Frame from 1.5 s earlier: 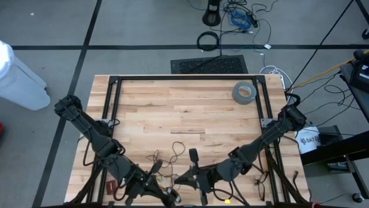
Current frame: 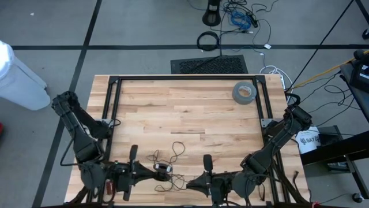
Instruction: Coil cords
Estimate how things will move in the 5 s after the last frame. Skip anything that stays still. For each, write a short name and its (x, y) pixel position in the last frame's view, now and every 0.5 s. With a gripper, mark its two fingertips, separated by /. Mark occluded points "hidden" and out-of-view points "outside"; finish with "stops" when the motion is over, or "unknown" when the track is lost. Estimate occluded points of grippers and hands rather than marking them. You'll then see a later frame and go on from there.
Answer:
black webcam with round base: (163, 172) (158, 173) (154, 174) (150, 175) (150, 174) (151, 172) (152, 170) stops
robot's left gripper: (156, 175)/(156, 176) (150, 178)/(150, 178) (147, 179)/(147, 179) (144, 179)/(144, 180) (144, 179)/(144, 179) (149, 172)/(149, 172) stops
robot's right gripper: (187, 186)/(187, 186) (186, 184)/(186, 184) (186, 181)/(186, 181) (188, 176)/(188, 175) (191, 179)/(191, 177) (183, 183)/(182, 175) (171, 177)/(170, 170) (172, 176)/(171, 168) (170, 175)/(169, 168) stops

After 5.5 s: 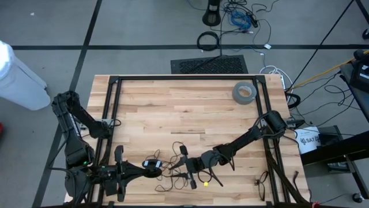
black webcam with round base: (152, 169) (153, 168) (153, 168) (153, 168) (153, 172) (152, 187) (155, 196) (153, 201) (154, 205) (159, 204) (163, 203)
robot's left gripper: (147, 172)/(147, 172) (148, 171)/(148, 171) (148, 172)/(148, 172) (148, 172)/(148, 172) (148, 173)/(148, 174) (145, 192)/(145, 192) (148, 198)/(148, 198) (145, 206)/(145, 206) outside outside outside
robot's right gripper: (170, 175)/(168, 170) (165, 176)/(164, 171) (167, 176)/(166, 171) (168, 177)/(167, 172) (169, 175)/(169, 175) (167, 165)/(167, 165) (160, 168)/(160, 168) (162, 164)/(162, 164) (160, 160)/(160, 160) (164, 161)/(164, 161) (173, 161)/(173, 161)

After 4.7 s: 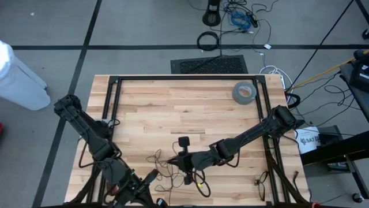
black webcam with round base: (161, 204) (163, 202) (165, 201) (167, 199) (168, 196) (165, 198) (165, 197) (165, 198) (164, 200) (165, 202) (168, 199)
robot's left gripper: outside (155, 207)/(154, 207) (159, 201)/(159, 201) (161, 198)/(161, 198) (161, 197)/(161, 197) (159, 199)/(159, 199) (159, 198)/(159, 198) (159, 198)/(159, 198) (156, 202)/(156, 202) (157, 206)/(156, 206) (160, 200)/(160, 200)
robot's right gripper: (168, 161)/(168, 161) (177, 169)/(177, 166) (178, 195)/(175, 189) (174, 196)/(172, 190) (175, 198)/(172, 191) (174, 198)/(171, 191) (175, 200)/(173, 195) (171, 192)/(171, 192) (167, 175)/(167, 175) (166, 175)/(166, 175) (167, 180)/(167, 180)

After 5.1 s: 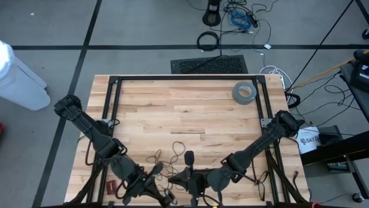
black webcam with round base: (168, 199) (175, 195) (175, 195) (176, 196) (179, 190) (177, 184) (174, 178) (173, 172) (171, 174) stops
robot's left gripper: (161, 199)/(161, 199) (168, 193)/(168, 194) (166, 200)/(166, 200) (169, 196)/(169, 196) (173, 189)/(173, 189) (173, 183)/(173, 183) (168, 177)/(168, 177) (165, 173)/(165, 173) (163, 177)/(163, 177) stops
robot's right gripper: (168, 179)/(168, 179) (169, 180)/(169, 180) (169, 180)/(169, 180) (169, 183)/(169, 183) (174, 181)/(174, 181) (179, 181)/(179, 181) (181, 176)/(181, 176) (179, 180)/(179, 180) (179, 175)/(179, 175) (180, 178)/(179, 176) (189, 181)/(189, 178)

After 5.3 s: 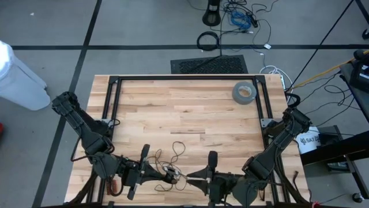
black webcam with round base: (171, 175) (172, 175) (173, 174) (174, 174) (174, 174) (181, 169) (191, 161) (201, 154) stops
robot's left gripper: (164, 178)/(164, 178) (164, 179)/(164, 179) (168, 177)/(168, 177) (169, 176)/(169, 176) (170, 171)/(169, 178) (166, 160)/(165, 173) (179, 172)/(176, 183) (194, 159)/(194, 170) (197, 160)/(197, 171) (200, 157)/(199, 169) (200, 161)/(199, 173)
robot's right gripper: (186, 179)/(186, 175) (183, 180)/(183, 171) (179, 180)/(179, 171) (179, 175)/(179, 174) (179, 173)/(179, 173) (188, 167)/(188, 167) (198, 164)/(198, 164) (208, 150)/(208, 150) stops

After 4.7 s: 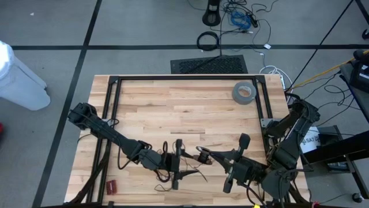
black webcam with round base: (203, 155) (203, 156) (203, 156) (203, 157) (203, 160) (203, 163) (201, 164) (198, 164) (194, 163) (187, 156) (180, 149)
robot's left gripper: (200, 160)/(199, 171) (200, 161)/(199, 172) (203, 162)/(202, 173) (203, 163)/(202, 172) (202, 165)/(202, 169) (196, 162)/(196, 162) (181, 162)/(181, 162) (174, 168)/(174, 168) (174, 168)/(174, 168) (174, 168)/(174, 168) (184, 165)/(184, 165)
robot's right gripper: (210, 152)/(210, 152) (210, 152)/(210, 152) (210, 153)/(210, 153) (211, 154)/(211, 154) (211, 154)/(211, 154) (211, 155)/(211, 155) (210, 161)/(210, 161) (206, 162)/(206, 162) (199, 159)/(199, 159) (188, 151)/(188, 151) (185, 146)/(185, 146)

